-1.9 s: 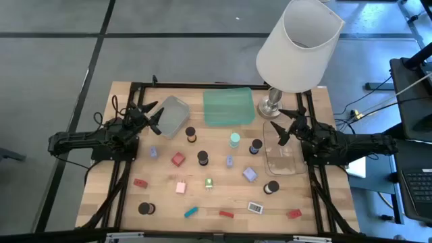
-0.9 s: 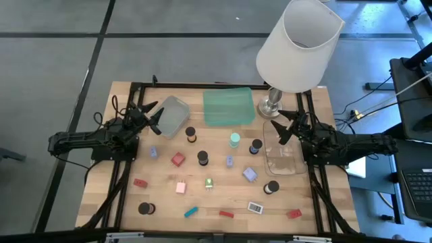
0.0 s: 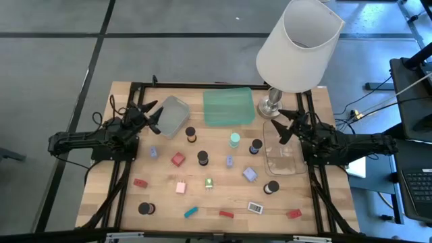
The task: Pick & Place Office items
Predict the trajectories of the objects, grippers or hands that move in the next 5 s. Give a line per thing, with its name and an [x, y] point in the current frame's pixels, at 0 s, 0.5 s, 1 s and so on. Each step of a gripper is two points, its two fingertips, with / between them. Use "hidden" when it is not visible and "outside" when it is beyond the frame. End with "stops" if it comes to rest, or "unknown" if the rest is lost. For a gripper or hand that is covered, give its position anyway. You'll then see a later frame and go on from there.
blue bottle with black cap: [256, 146] [256, 146] [256, 146] [256, 146] [256, 146] [256, 146] [254, 142] [253, 138] hidden hidden hidden
robot's left gripper: [158, 101]/[163, 107] [154, 98]/[160, 103] [142, 92]/[148, 94] stops
robot's right gripper: [272, 119]/[278, 110] [274, 116]/[280, 107] [265, 125]/[270, 114] [253, 145]/[254, 131] [252, 150]/[253, 136] [253, 153]/[253, 139] [255, 148]/[256, 137] [253, 143]/[254, 134] [256, 130]/[260, 122] [279, 128]/[286, 122] [283, 134]/[291, 129]

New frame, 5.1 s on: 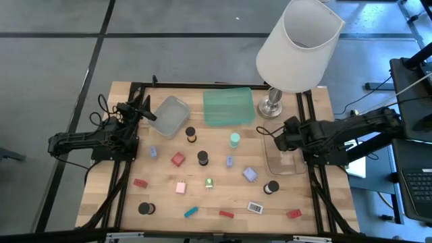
teal bottle: [234, 140] [234, 140] [234, 140] [234, 140] [234, 140] [234, 140] [234, 140] [234, 140] [234, 139] [240, 136] [263, 128]
robot's right gripper: [283, 134]/[290, 130] [282, 134]/[290, 130] [282, 134]/[290, 131] [280, 134]/[290, 130] [274, 128]/[286, 121] [242, 133]/[248, 120] [233, 138]/[238, 124] [230, 143]/[234, 129] [230, 142]/[233, 131] [232, 135]/[235, 127] [259, 125]/[264, 118]

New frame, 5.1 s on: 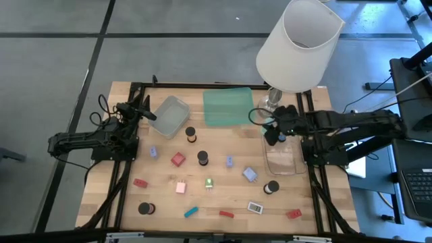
robot's right gripper: [264, 125]/[269, 119] [269, 130]/[276, 125] [269, 131]/[275, 127] [268, 131]/[275, 126] [266, 129]/[276, 122] [264, 156]/[269, 147] [264, 189]/[269, 181] [271, 206]/[278, 199] [275, 211]/[277, 199] [269, 202]/[265, 188] [272, 198]/[267, 184]

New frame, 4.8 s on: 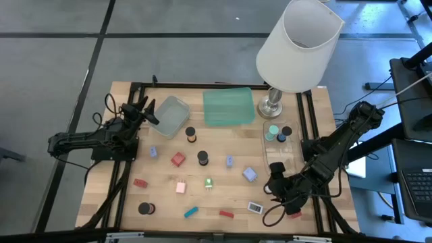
clear bottle with black cap: [271, 188] [271, 188] [271, 188] [271, 188] [271, 188] [272, 196] [272, 209] [273, 222] stops
robot's left gripper: [148, 97]/[155, 100] [151, 99]/[157, 102] [151, 99]/[157, 102] [151, 99]/[157, 102] [151, 99]/[157, 102] [151, 99]/[157, 102] [151, 99]/[157, 102] [151, 99]/[157, 102] [151, 99]/[157, 102] [154, 101]/[160, 105] [159, 104]/[164, 108]
robot's right gripper: [271, 199]/[267, 185] [273, 195]/[269, 182] [272, 193]/[269, 179] [273, 191]/[271, 178] [274, 194]/[273, 180] [273, 194]/[272, 180] [268, 192]/[269, 179] [252, 186]/[256, 173] [260, 190]/[269, 185] [268, 205]/[281, 204] [267, 216]/[280, 214]

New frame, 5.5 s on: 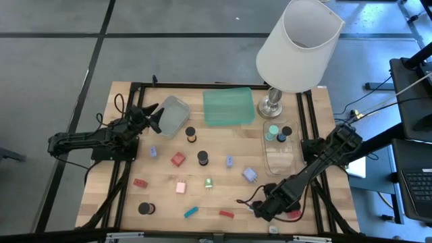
robot's right gripper: [267, 214]/[278, 212] [268, 209]/[276, 206] [269, 204]/[277, 200] [266, 221]/[272, 214] [273, 224]/[278, 216] [268, 239]/[272, 231] [278, 229]/[284, 220] [267, 226]/[273, 217] [267, 229]/[275, 218] [264, 220]/[271, 210] [263, 217]/[270, 209]

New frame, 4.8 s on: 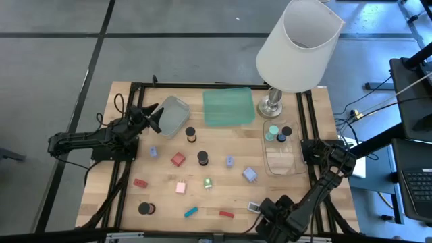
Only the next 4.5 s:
clear bottle with black cap: hidden hidden [271, 198] [244, 178] [233, 175] [231, 175] [229, 175] stops
robot's right gripper: [263, 219]/[271, 209] [264, 217]/[270, 210] [265, 196]/[272, 190] [237, 176]/[245, 168] [227, 173]/[235, 166] [225, 173]/[233, 166] stops

